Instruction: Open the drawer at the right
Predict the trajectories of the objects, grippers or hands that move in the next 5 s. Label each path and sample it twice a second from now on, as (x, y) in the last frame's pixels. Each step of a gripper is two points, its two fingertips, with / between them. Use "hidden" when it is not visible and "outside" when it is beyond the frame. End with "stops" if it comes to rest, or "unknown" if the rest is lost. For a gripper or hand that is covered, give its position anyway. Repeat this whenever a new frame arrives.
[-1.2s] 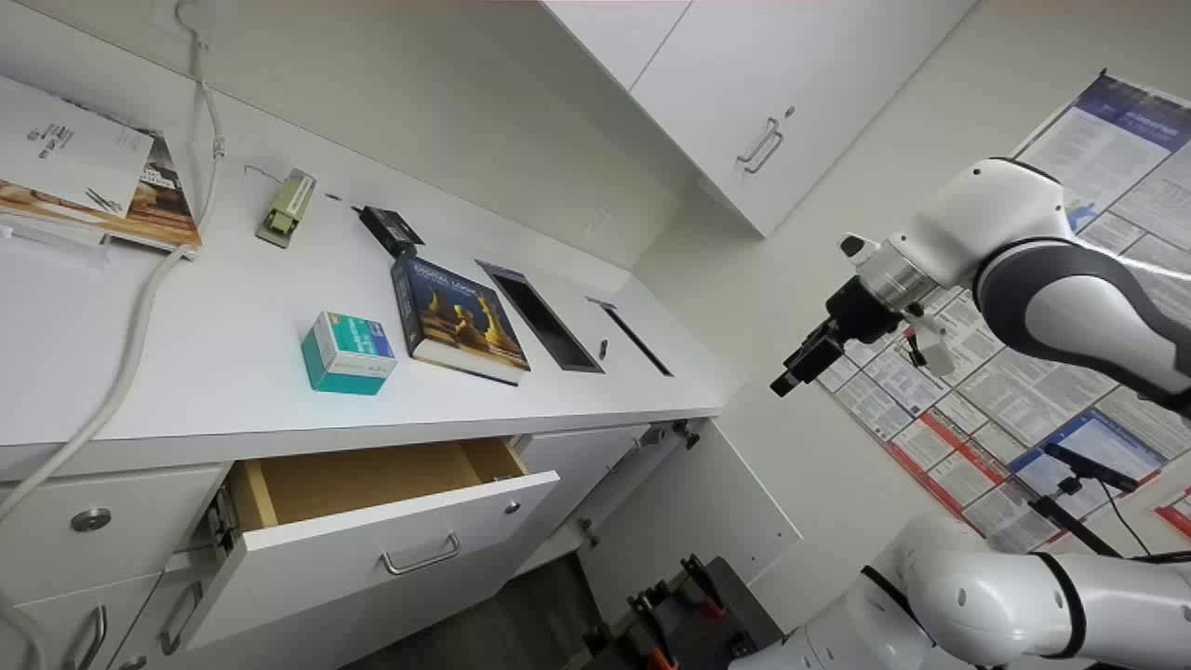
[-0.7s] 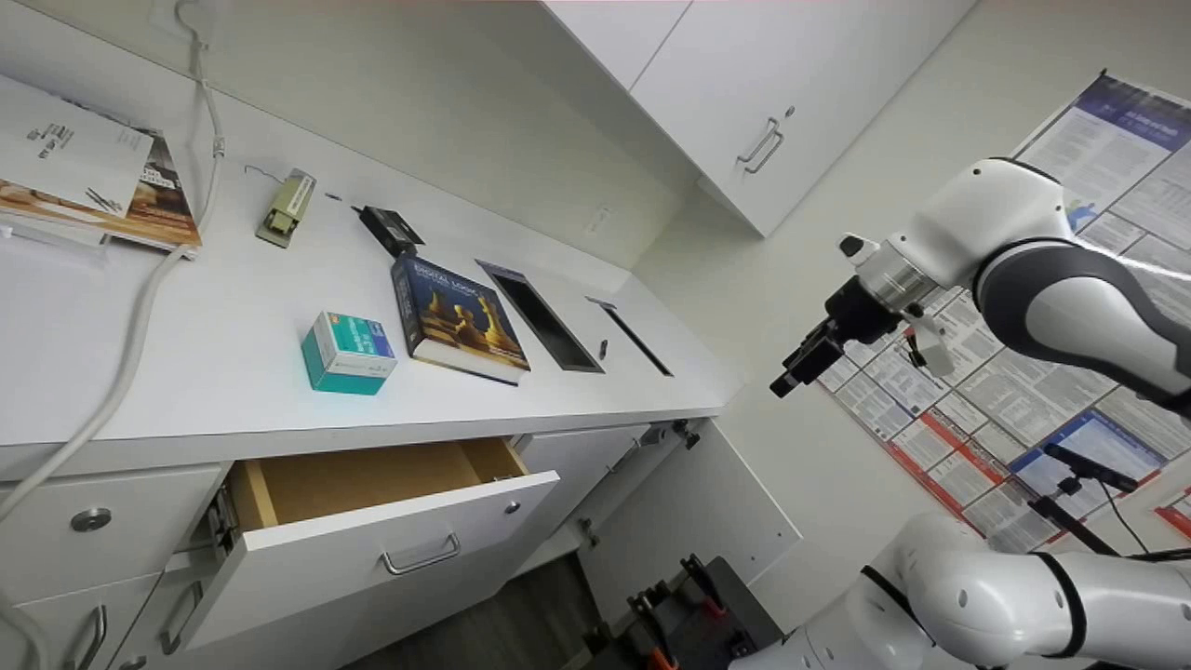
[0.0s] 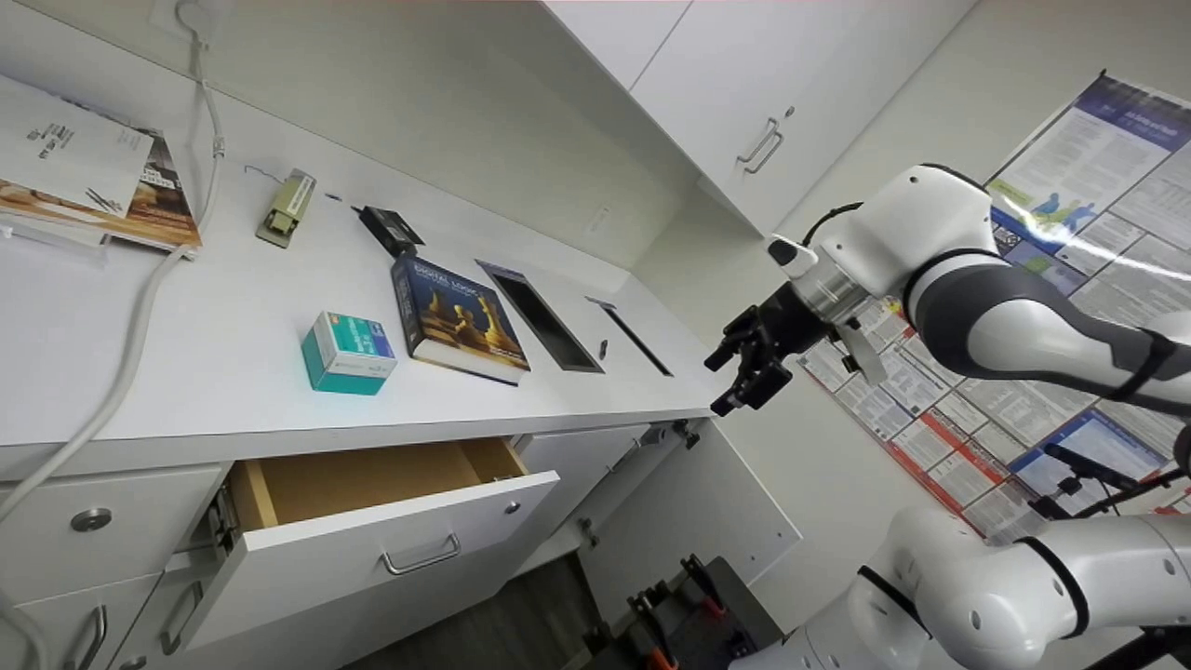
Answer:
white-fronted wooden drawer: (368, 527) (368, 527) (368, 527) (368, 527) (368, 527) (368, 527) (368, 527) (370, 529) (374, 536) (385, 553) (401, 575)
gripper: (704, 368)/(712, 409) (663, 393)/(683, 440) (653, 395)/(675, 443) (580, 408)/(605, 460) (510, 445)/(537, 496) (505, 447)/(533, 500) (474, 474)/(504, 529) (456, 498)/(471, 525) (459, 507)/(468, 523) (479, 549)/(489, 565) (514, 617)/(526, 636)

